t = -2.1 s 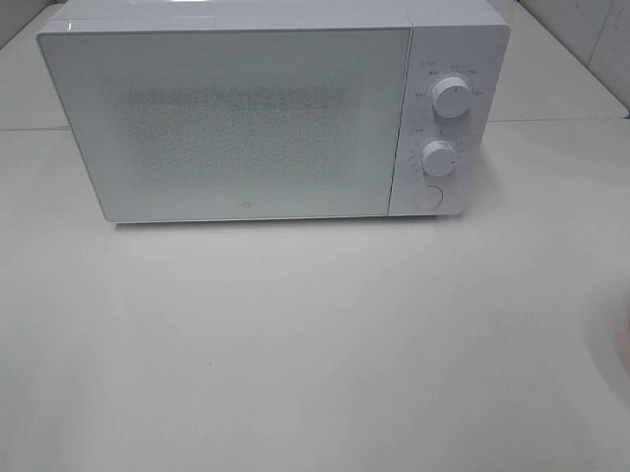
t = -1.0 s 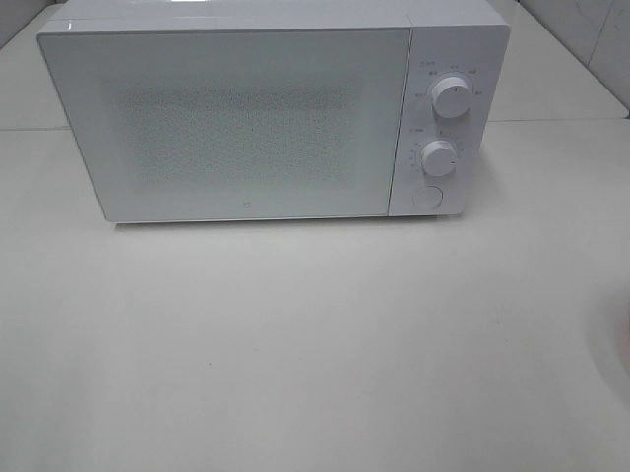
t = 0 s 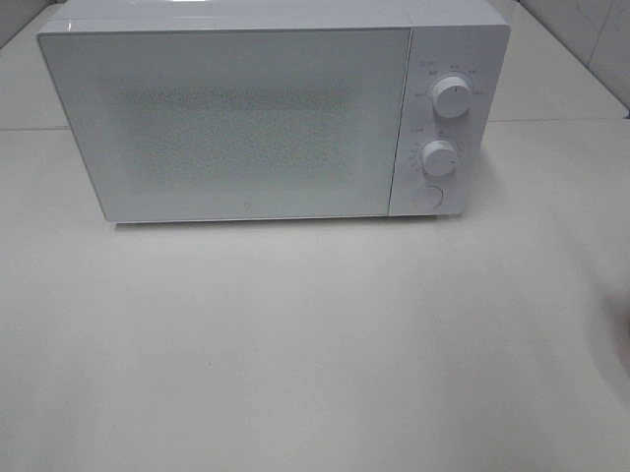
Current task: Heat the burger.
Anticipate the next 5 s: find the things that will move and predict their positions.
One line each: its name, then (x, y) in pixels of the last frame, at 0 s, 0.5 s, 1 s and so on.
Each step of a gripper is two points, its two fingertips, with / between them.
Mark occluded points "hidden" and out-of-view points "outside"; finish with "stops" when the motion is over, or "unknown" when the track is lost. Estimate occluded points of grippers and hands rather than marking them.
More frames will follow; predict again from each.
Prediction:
white microwave door: (234, 124) (234, 124) (234, 124) (234, 124) (234, 124) (234, 124) (234, 124) (234, 124) (234, 124) (234, 129) (216, 161)
black robot gripper: outside (606, 132)/(607, 137) (559, 145)/(560, 150) (479, 166)/(481, 172) (452, 202)/(454, 208) (439, 198)/(440, 205) (424, 194)/(425, 201) (422, 197)/(424, 204) (422, 193)/(423, 200) stops

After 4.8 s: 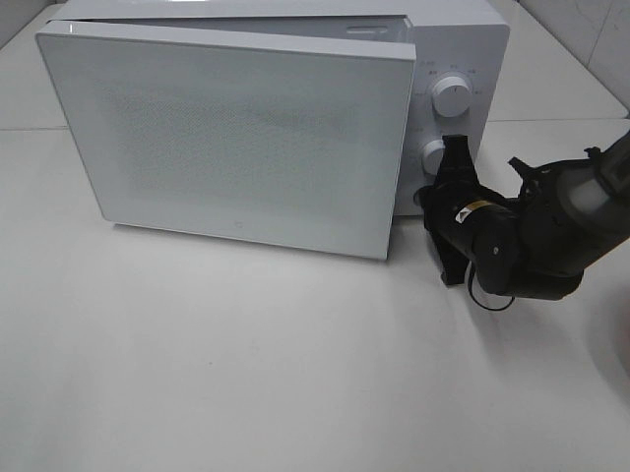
white microwave door: (233, 138) (190, 195) (162, 219) (157, 222) stops
black robot gripper: (418, 192)/(420, 199) (418, 192)/(420, 199) (425, 185)/(427, 192) (428, 199)/(431, 204) (436, 183)/(438, 189) (525, 198)/(528, 207) (564, 228)/(573, 242) (585, 258)/(600, 280) (600, 282)/(620, 313) outside outside

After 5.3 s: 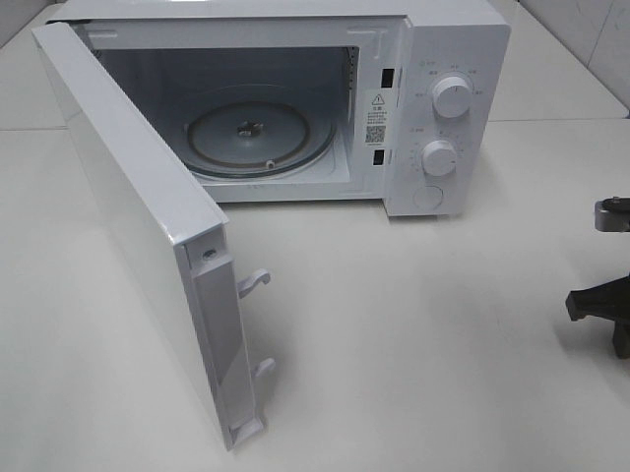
pink plate: hidden hidden hidden hidden hidden hidden hidden (628, 235) (618, 242) (607, 261) (577, 268)
burger: hidden hidden hidden hidden hidden hidden hidden hidden (624, 193) (615, 206) (576, 217)
black robot gripper: outside outside outside outside outside outside outside outside outside (621, 299)/(621, 311) (599, 307)/(599, 319)

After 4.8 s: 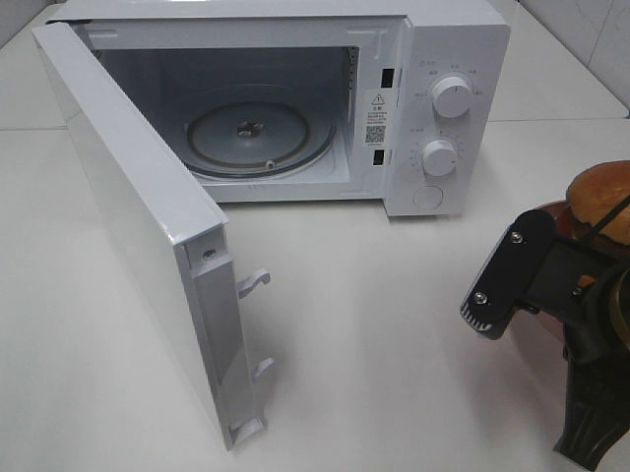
pink plate: (605, 278) (534, 254) (463, 246) (396, 237) (396, 220) (387, 208) (379, 197) (354, 188) (321, 181) (288, 179) (266, 174)
burger: (614, 225) (518, 205) (428, 201) (353, 197) (358, 180) (351, 169) (344, 157) (318, 154) (284, 149) (252, 149) (229, 147)
black robot gripper: (622, 318)/(622, 329) (565, 292)/(565, 304) (504, 282)/(504, 294) (452, 278)/(454, 289) (449, 258)/(451, 268) (448, 253)/(440, 266) (448, 249)/(429, 264) (420, 231)/(413, 244) (382, 217)/(379, 229) (345, 210)/(342, 222) (313, 199)/(311, 210)

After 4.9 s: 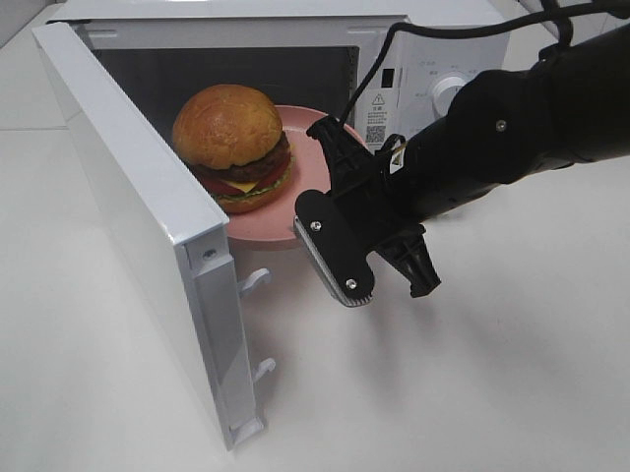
pink plate: (270, 177) (253, 163) (251, 151) (246, 143) (251, 133) (256, 131) stops
burger: (232, 149) (216, 138) (220, 123) (215, 116) (222, 105) (228, 104) stops
black robot gripper: (319, 204)/(317, 214) (290, 183)/(289, 194) (282, 165)/(282, 175) (274, 153)/(274, 163) (275, 145)/(275, 154) (278, 143)/(278, 152) (278, 136)/(279, 157) (281, 125)/(284, 172) (294, 119)/(298, 189) (314, 114)/(316, 206) (345, 114)/(325, 197)

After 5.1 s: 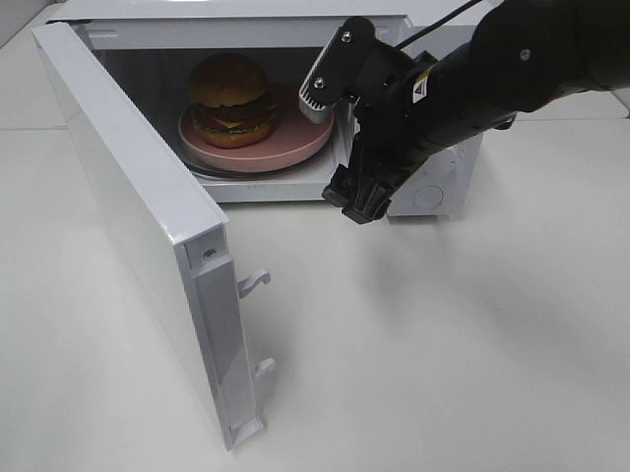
black robot gripper: (351, 114)/(327, 196) (416, 147)/(369, 215) (515, 164)/(494, 232) outside outside outside outside outside outside outside outside

